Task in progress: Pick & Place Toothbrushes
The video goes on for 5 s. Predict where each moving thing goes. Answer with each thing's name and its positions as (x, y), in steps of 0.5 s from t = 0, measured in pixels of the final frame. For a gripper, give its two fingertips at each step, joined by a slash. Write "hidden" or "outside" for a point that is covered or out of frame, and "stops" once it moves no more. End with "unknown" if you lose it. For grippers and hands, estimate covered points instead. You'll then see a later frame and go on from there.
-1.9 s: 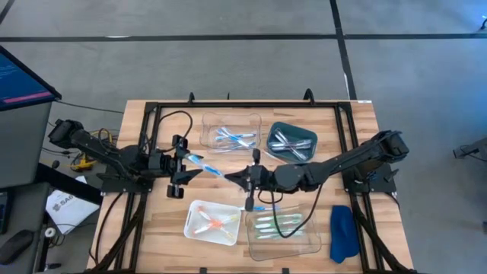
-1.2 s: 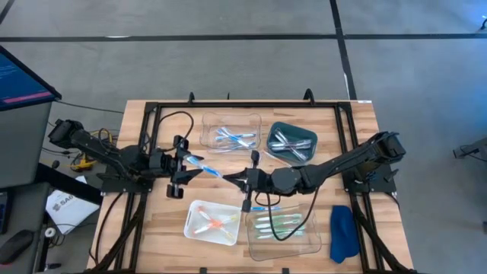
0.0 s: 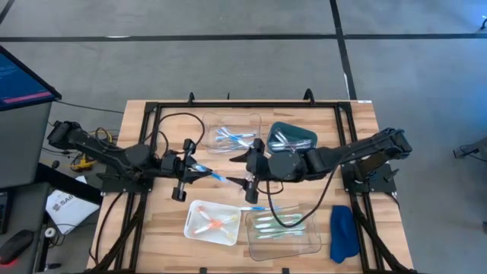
blue and white toothbrush: (213, 174) (213, 175) (213, 175) (213, 175) (215, 175) (221, 149) (224, 128) (225, 127) (226, 131) (230, 132) (232, 133)
robot's left gripper: (213, 172)/(213, 173) (213, 173)/(212, 173) (213, 173)/(212, 174) (213, 173)/(213, 174) (215, 171)/(214, 175) (206, 151)/(207, 163) (201, 154)/(201, 164) stops
robot's right gripper: (227, 178)/(230, 161) (222, 186)/(225, 170) (218, 191)/(220, 176) (221, 186)/(221, 181) (223, 185)/(224, 183) (232, 162)/(233, 160) (240, 130)/(240, 128) (243, 137)/(244, 136) (248, 137)/(248, 135) (250, 141)/(250, 139) (248, 142)/(249, 140)

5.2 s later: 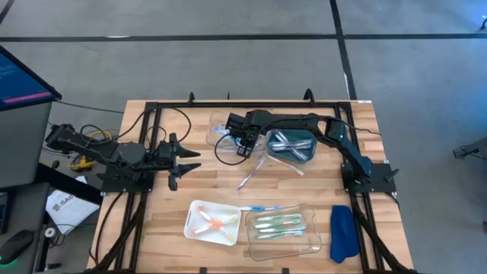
robot's right gripper: (247, 141)/(247, 139) (248, 141)/(249, 138) (247, 143)/(250, 134) (240, 134)/(243, 124) (245, 145)/(247, 136) (246, 164)/(247, 156) (247, 181)/(247, 173) (246, 187)/(245, 179) (247, 194)/(246, 186) (252, 193)/(251, 184) (263, 186)/(264, 178)

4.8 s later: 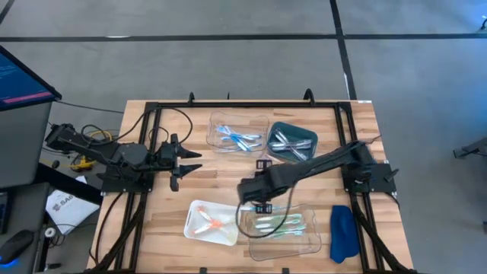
robot's right gripper: (257, 190)/(258, 182) (276, 177)/(279, 170) (281, 173)/(286, 167) (282, 171)/(286, 166) (281, 176)/(285, 172) (286, 169)/(289, 166) (292, 164)/(292, 164) (293, 166)/(293, 166) (287, 177)/(287, 177) (282, 174)/(283, 173) (280, 172)/(286, 167)

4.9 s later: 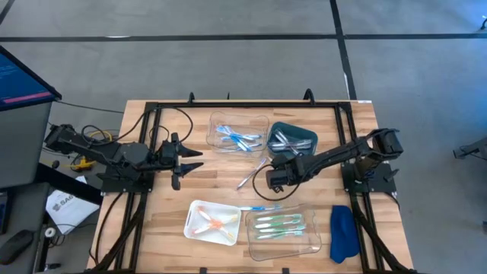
orange and white toothbrush: (284, 170) (283, 170) (283, 170) (283, 170) (280, 172) hidden hidden hidden hidden hidden (215, 221)
robot's left gripper: (203, 154)/(204, 163) (203, 154)/(204, 163) (205, 155)/(206, 164) (205, 155)/(206, 164) (205, 155)/(206, 164) (205, 154)/(206, 163) (201, 147)/(203, 155) (192, 139)/(194, 147) (189, 139)/(191, 146) stops
robot's right gripper: (280, 173)/(286, 168) (282, 174)/(288, 169) (282, 175)/(284, 173) (286, 177)/(287, 176) (285, 173)/(285, 173) (260, 178)/(260, 178) (231, 210)/(231, 210) (214, 221)/(214, 221) (216, 219)/(216, 219) (217, 221)/(217, 221) (217, 224)/(217, 224)

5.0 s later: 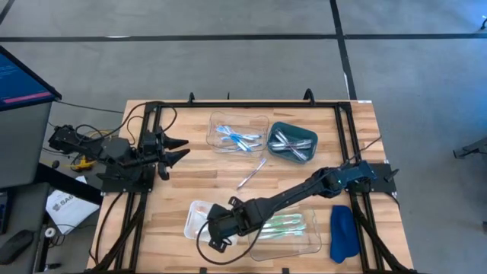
robot's left gripper: (189, 142)/(191, 149) (189, 142)/(191, 149) (189, 142)/(191, 149) (190, 142)/(191, 150) (189, 142)/(191, 149) (191, 143)/(192, 150) (192, 143)/(194, 151) (195, 147)/(196, 154) (195, 147)/(196, 155) (197, 148)/(198, 155) (198, 140)/(201, 149)
robot's right gripper: (217, 224)/(217, 224) (218, 225)/(218, 225) (222, 226)/(222, 226) (219, 229)/(222, 223) (215, 226)/(219, 217) (236, 200)/(239, 192) (252, 184)/(253, 180) (262, 172)/(262, 172) (262, 178)/(262, 178) (254, 169)/(254, 169) (256, 164)/(256, 164)

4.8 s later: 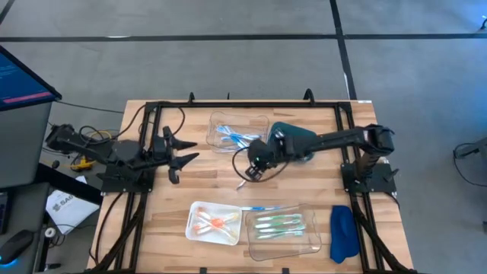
gray and white toothbrush: (252, 174) (252, 174) (252, 174) (252, 174) (253, 175) (255, 177) (256, 177) (283, 145) (292, 143) stops
robot's left gripper: (198, 145)/(200, 154) (202, 137)/(205, 145) (207, 135)/(210, 143) stops
robot's right gripper: (256, 163)/(256, 163) (257, 171)/(257, 171) (252, 178)/(250, 174) (249, 179)/(246, 171) (255, 180)/(252, 173) (254, 181)/(254, 180) (250, 180)/(250, 179) (268, 133)/(268, 132) (287, 129)/(287, 129) (290, 137)/(290, 137) (291, 145)/(291, 145)

